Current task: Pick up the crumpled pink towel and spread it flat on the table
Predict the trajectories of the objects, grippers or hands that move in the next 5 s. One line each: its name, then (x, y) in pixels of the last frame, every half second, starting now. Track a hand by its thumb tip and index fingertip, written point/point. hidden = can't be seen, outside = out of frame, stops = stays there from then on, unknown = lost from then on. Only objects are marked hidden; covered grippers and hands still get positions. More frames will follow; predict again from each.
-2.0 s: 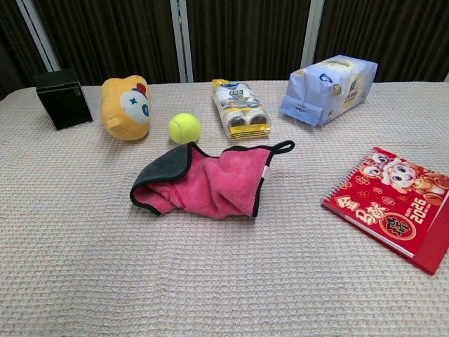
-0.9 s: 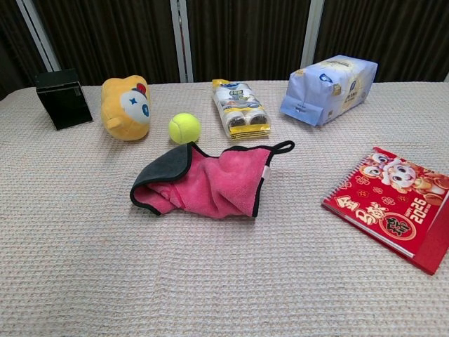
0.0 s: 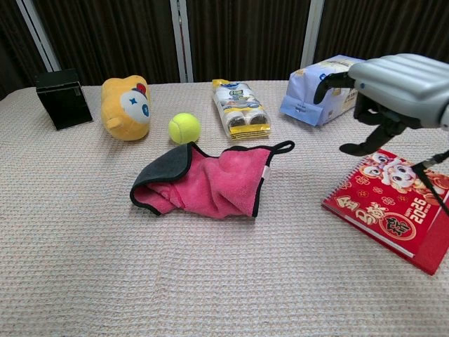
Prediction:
pink and grey towel: (207, 181) (207, 181) (207, 182) (207, 182) (206, 182) (207, 181) (211, 169) (217, 148) (220, 136) (220, 137) (221, 141)
left robot hand: outside outside outside outside outside outside outside outside outside (34, 136)/(51, 75) (78, 129)/(124, 96)
right robot hand: (340, 148)/(316, 103) (290, 151)/(276, 126) (289, 161)/(281, 143) (285, 157)/(280, 147) (280, 153)/(278, 149) (280, 149)/(279, 144) (277, 108)/(275, 103) (268, 56)/(265, 52) (261, 31)/(259, 26) (258, 31)/(256, 26) (262, 38)/(260, 33)

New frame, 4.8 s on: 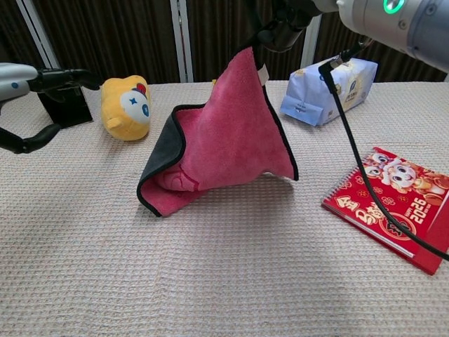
pink and grey towel: (220, 140) (223, 143) (225, 142) (223, 138) (229, 135) (240, 135) (235, 129) (230, 127) stops
left robot hand: (58, 126)/(98, 88) (108, 134)/(162, 107) (133, 146)/(186, 124) (128, 146)/(177, 129) (90, 140)/(130, 115) (95, 138)/(117, 100) (128, 119)/(136, 86) (155, 111)/(164, 88) (178, 118)/(186, 99) (197, 120)/(205, 104) (198, 129)/(209, 112)
right robot hand: (259, 36)/(257, 31) (267, 41)/(265, 35) (273, 39)/(271, 34) (282, 38)/(280, 33) (293, 36)/(291, 31) (292, 31)/(289, 26) (279, 21)/(276, 16) (266, 19)/(263, 14) (260, 19)/(257, 14) (260, 16)/(257, 11) (263, 17)/(260, 12)

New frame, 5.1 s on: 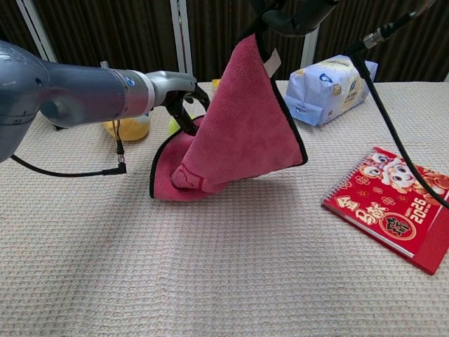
pink and grey towel: (229, 128) (230, 131) (231, 129) (234, 118) (241, 96) (252, 68) (257, 65) (263, 65) (269, 75) (273, 87) (277, 104)
left robot hand: (197, 131)/(209, 114) (194, 129)/(199, 119) (191, 117)/(194, 108) (181, 76)/(184, 66) (182, 39)/(184, 28) outside outside outside (188, 8)/(190, 4) (192, 33)/(193, 24) (190, 62)/(190, 51)
right robot hand: (264, 17)/(261, 12) (267, 18)/(264, 13) (276, 18)/(273, 13) (319, 9)/(316, 5) (347, 1)/(344, 0) outside outside outside outside outside (419, 22)/(416, 17)

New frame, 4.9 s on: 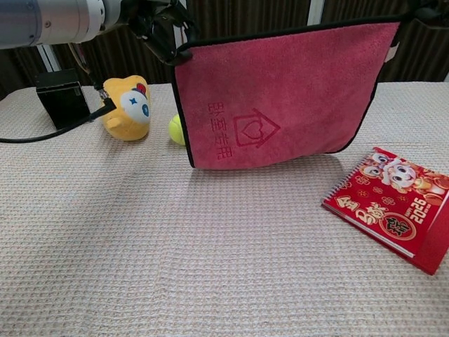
pink and grey towel: (276, 98) (279, 126) (282, 149) (287, 168) (289, 182) (290, 191) (292, 205) (293, 214) stops
left robot hand: (192, 54)/(192, 42) (182, 95)/(184, 85) (183, 126)/(187, 114) (189, 159)/(193, 147) (197, 186)/(201, 175) (200, 213)/(204, 202) (196, 257)/(211, 234) (186, 283)/(223, 225) (175, 269)/(229, 217) (176, 254)/(232, 252) (188, 281)/(241, 274)
right robot hand: (416, 13)/(413, 8) (429, 60)/(425, 54) (427, 93)/(422, 88) (434, 128)/(430, 124) (435, 153)/(431, 149) (440, 173)/(436, 168) (446, 196)/(428, 168) (448, 191)/(424, 138) (448, 176)/(428, 114) outside outside

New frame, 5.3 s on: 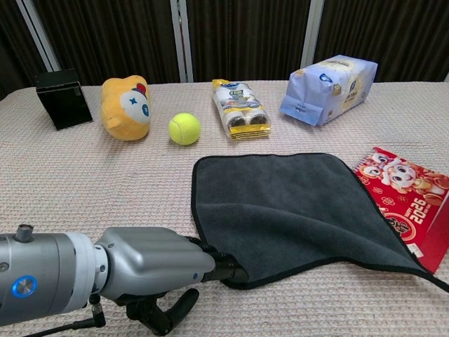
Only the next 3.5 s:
pink and grey towel: (293, 216) (293, 216) (292, 217) (289, 222) (285, 227) stops
left robot hand: (196, 291)/(246, 279) (204, 281)/(255, 268) (204, 299)/(255, 287) (182, 307)/(238, 296) (165, 316)/(226, 305) (144, 329)/(223, 300) (104, 306)/(198, 229) (98, 245)/(160, 143)

